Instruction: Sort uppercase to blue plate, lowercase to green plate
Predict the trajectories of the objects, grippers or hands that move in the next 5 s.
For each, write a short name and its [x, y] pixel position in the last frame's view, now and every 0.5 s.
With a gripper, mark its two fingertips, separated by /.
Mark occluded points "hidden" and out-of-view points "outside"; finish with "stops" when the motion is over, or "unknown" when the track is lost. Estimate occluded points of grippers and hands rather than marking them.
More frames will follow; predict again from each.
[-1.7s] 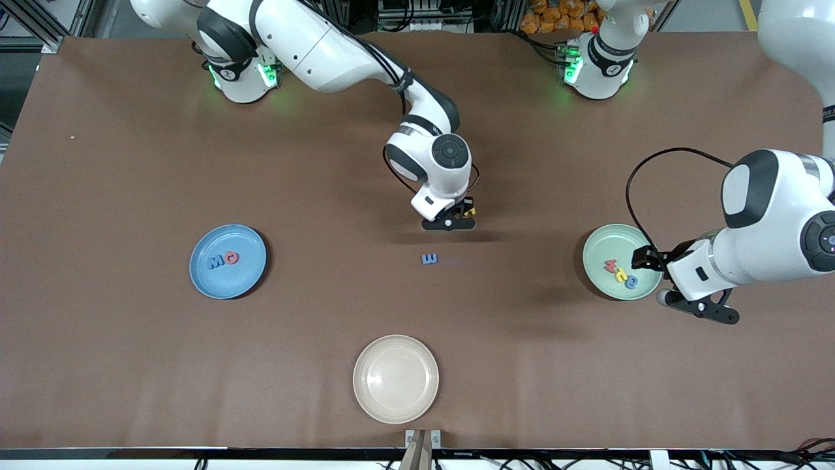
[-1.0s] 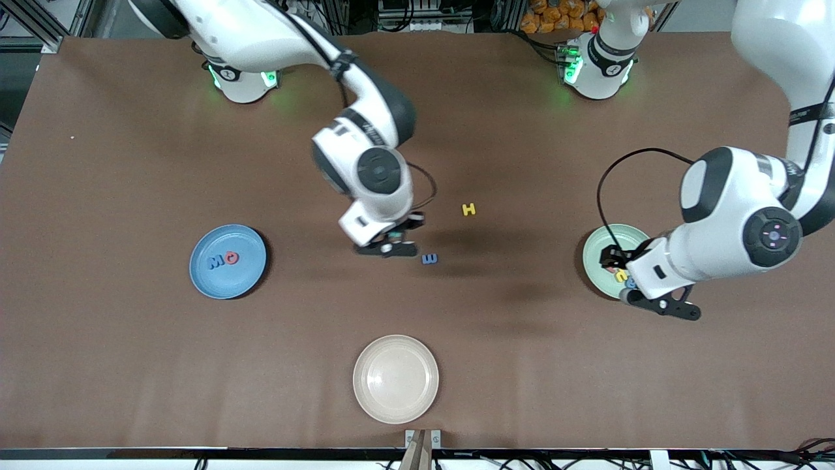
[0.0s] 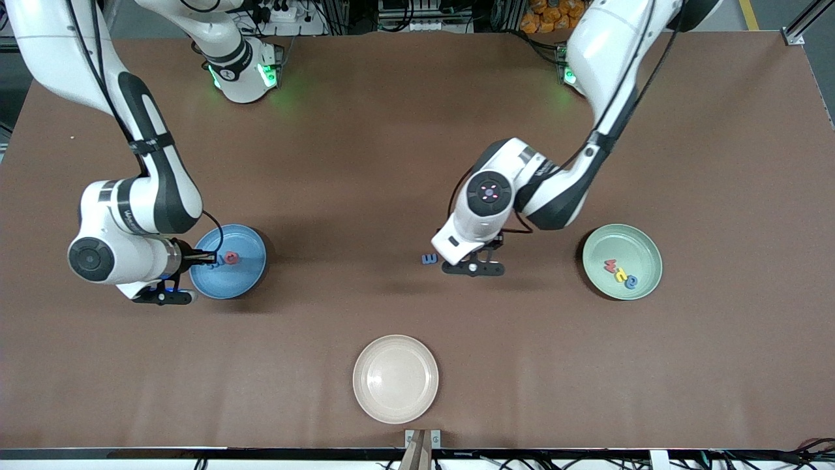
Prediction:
robot's left gripper: [452, 247]/[478, 248] [432, 254]/[457, 252] [424, 259]/[449, 255] [417, 257]/[442, 254] [420, 260]/[444, 257] [418, 259]/[438, 257] [420, 260]/[434, 258] [430, 264]/[445, 264] [495, 269]/[511, 272] [589, 265]/[605, 271] [613, 264]/[628, 270]
robot's right gripper: [200, 255]/[211, 256] [202, 257]/[221, 258] [146, 250]/[186, 252] [122, 235]/[170, 236] [115, 232]/[163, 232] [127, 231]/[173, 230] [148, 230]/[184, 228] [213, 212]/[248, 213] [306, 194]/[346, 194] [398, 193]/[434, 194] [434, 204]/[465, 205]

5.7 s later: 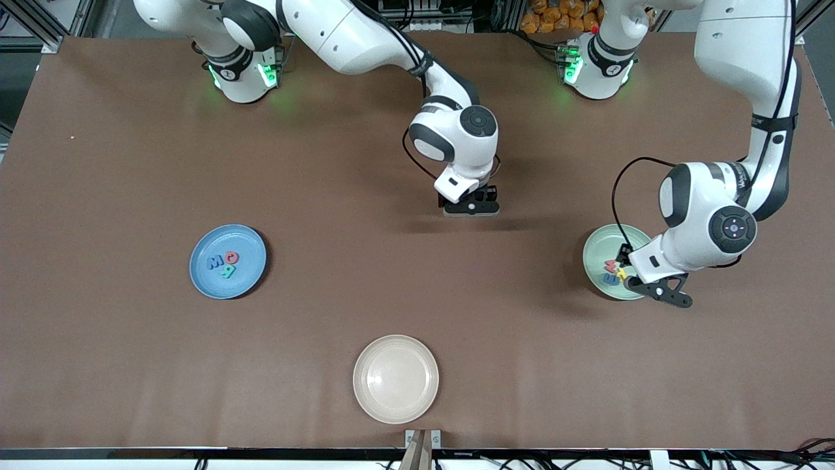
yellow letter H: hidden hidden [468, 211] hidden hidden hidden hidden [222, 264] stops
robot's left gripper: [622, 265]/[646, 273] [639, 265]/[677, 277] [671, 259]/[718, 270] [704, 229]/[757, 231] [707, 216]/[764, 214] [719, 211]/[778, 210] [721, 199]/[780, 197] [705, 198]/[758, 191] [692, 198]/[745, 192] [689, 197]/[741, 191] [682, 191]/[734, 186]
robot's right gripper: [450, 212]/[478, 211] [453, 209]/[479, 207] [461, 211]/[474, 211] [454, 217]/[466, 217] [383, 230]/[397, 233] [265, 248]/[279, 252] [193, 247]/[206, 248] [196, 254]/[213, 255] [148, 271]/[186, 274] [80, 234]/[123, 240] [41, 197]/[89, 202]

